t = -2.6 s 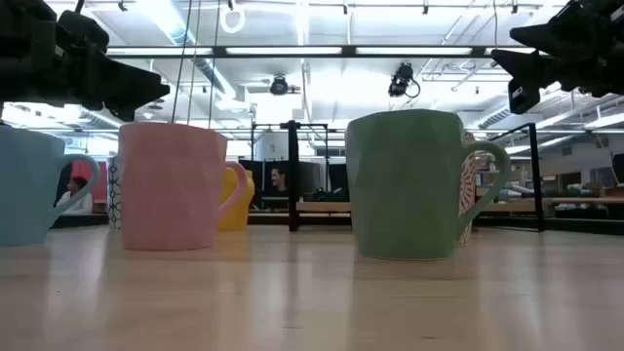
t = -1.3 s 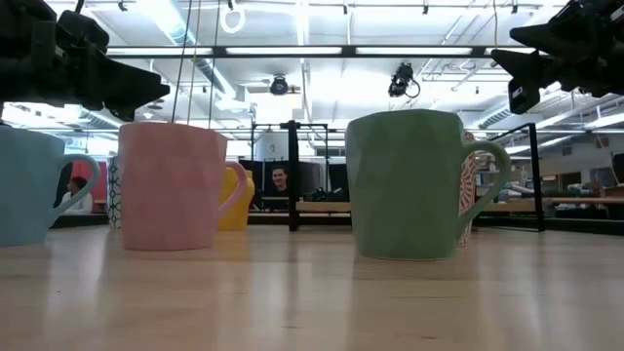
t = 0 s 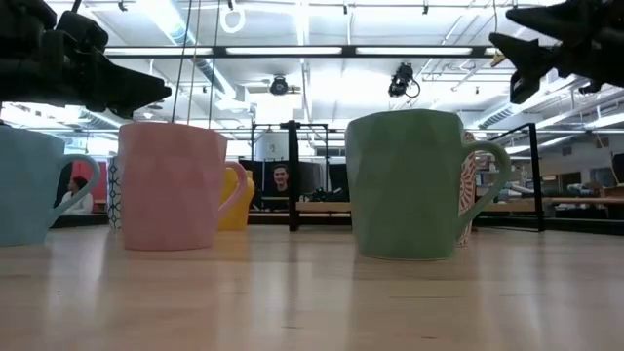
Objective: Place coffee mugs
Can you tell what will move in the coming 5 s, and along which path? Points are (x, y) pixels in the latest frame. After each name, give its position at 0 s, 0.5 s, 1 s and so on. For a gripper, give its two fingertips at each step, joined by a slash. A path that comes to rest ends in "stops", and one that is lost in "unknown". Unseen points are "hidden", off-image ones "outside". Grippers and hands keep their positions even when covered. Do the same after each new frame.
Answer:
green faceted mug: (413, 183) (413, 183) (413, 183) (413, 183) (413, 183) (413, 183) (413, 183) (412, 183) (405, 182) (399, 181) (398, 181)
red and white patterned mug: (434, 187) (434, 187) (434, 187) (434, 187) (434, 187) (434, 187) (434, 187) (435, 186) (436, 186) (432, 185) (416, 183)
robot's right gripper: (503, 16)/(488, 37) outside/(480, 3) outside/(430, 10) (417, 51)/(409, 60) (424, 113)/(411, 117) (431, 157)/(411, 158) (435, 166)/(411, 165) (438, 161)/(412, 159) (457, 157)/(432, 160) (453, 157)/(438, 158) (430, 163)/(420, 164)

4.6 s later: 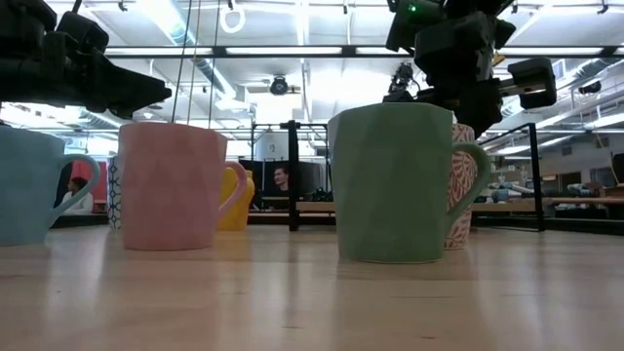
red and white patterned mug: (431, 185) hidden hidden (363, 181) (363, 181) hidden hidden (349, 146) hidden hidden (457, 193)
robot's right gripper: (452, 158)/(437, 159) (423, 162)/(413, 163) (400, 163)/(394, 162) (380, 145)/(377, 145) (377, 145)/(374, 145) (389, 148)/(386, 150) (382, 142)/(379, 143) (357, 107)/(356, 108) (350, 109)/(350, 110) (366, 139)/(366, 139) (383, 167)/(383, 167)

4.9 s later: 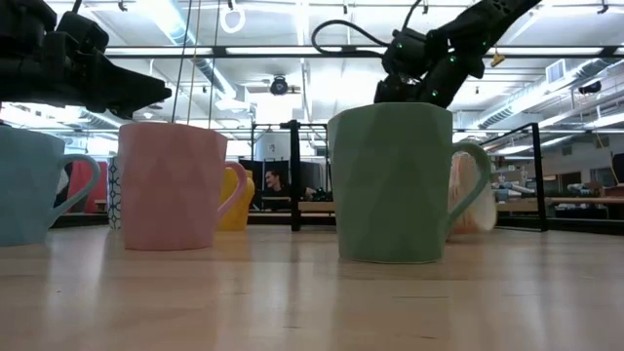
red and white patterned mug: (456, 192) (460, 198) (460, 198) (460, 198) (460, 198) (460, 198) (455, 197) (447, 195) (440, 187) (435, 149) (430, 112)
robot's right gripper: (383, 168)/(383, 168) (392, 135)/(392, 136) (407, 94)/(403, 102) (468, 72)/(449, 100) (519, 55)/(493, 88) (527, 123)/(509, 134) (498, 171)/(488, 175) (470, 183)/(467, 186) (459, 187)/(459, 187) (450, 178)/(450, 179) (435, 110)/(435, 110)

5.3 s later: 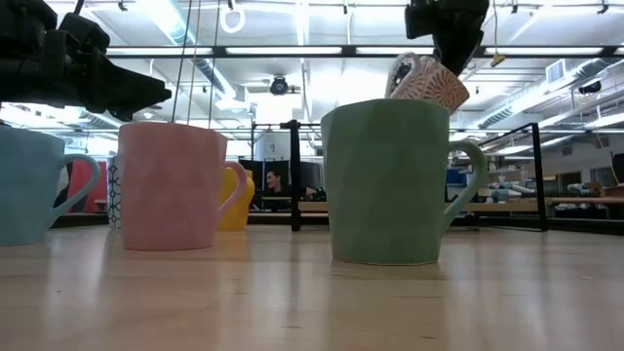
red and white patterned mug: (427, 90) (452, 117) (472, 152) (481, 164) (484, 170) stops
robot's right gripper: (443, 91)/(443, 92) (471, 110)/(471, 110) (485, 136)/(485, 136) (492, 150)/(492, 151) (492, 150)/(492, 151) (492, 149)/(492, 151) (492, 149)/(491, 152) (468, 132)/(469, 135) (439, 82)/(441, 88) (477, 99)/(477, 103) (480, 131)/(479, 131)

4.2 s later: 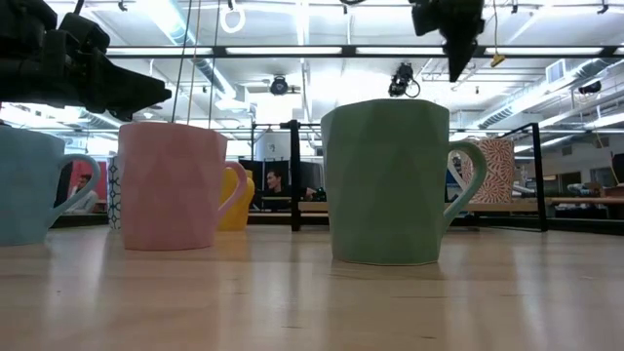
red and white patterned mug: (485, 171) (485, 171) (485, 171) (480, 171) (475, 172) (456, 173) (448, 174) (451, 176) (463, 176) stops
robot's right gripper: (454, 76)/(455, 82) (484, 118)/(483, 120) (480, 138)/(479, 137) (481, 149)/(481, 148) (478, 149)/(478, 149) (457, 150)/(457, 150) (457, 149)/(457, 149) (458, 160)/(458, 160) (460, 156)/(460, 156) (456, 155)/(456, 155) (444, 151)/(443, 149)

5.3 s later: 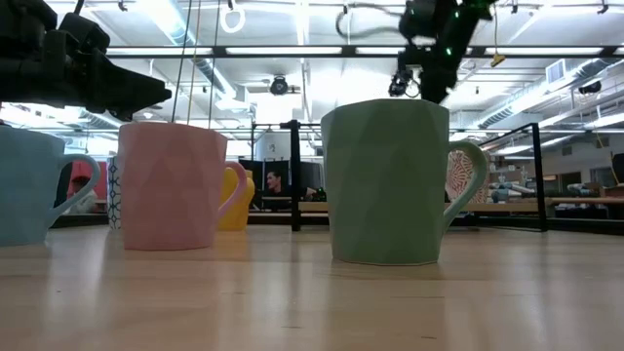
grey diamond-patterned mug: hidden hidden hidden hidden hidden hidden hidden (614, 182) (521, 179) (445, 172) (422, 163)
robot's right gripper: (416, 122)/(416, 121) (471, 43)/(470, 65) outside outside outside outside outside outside (534, 149)/(530, 150) (459, 154)/(456, 153) (432, 132)/(430, 132)

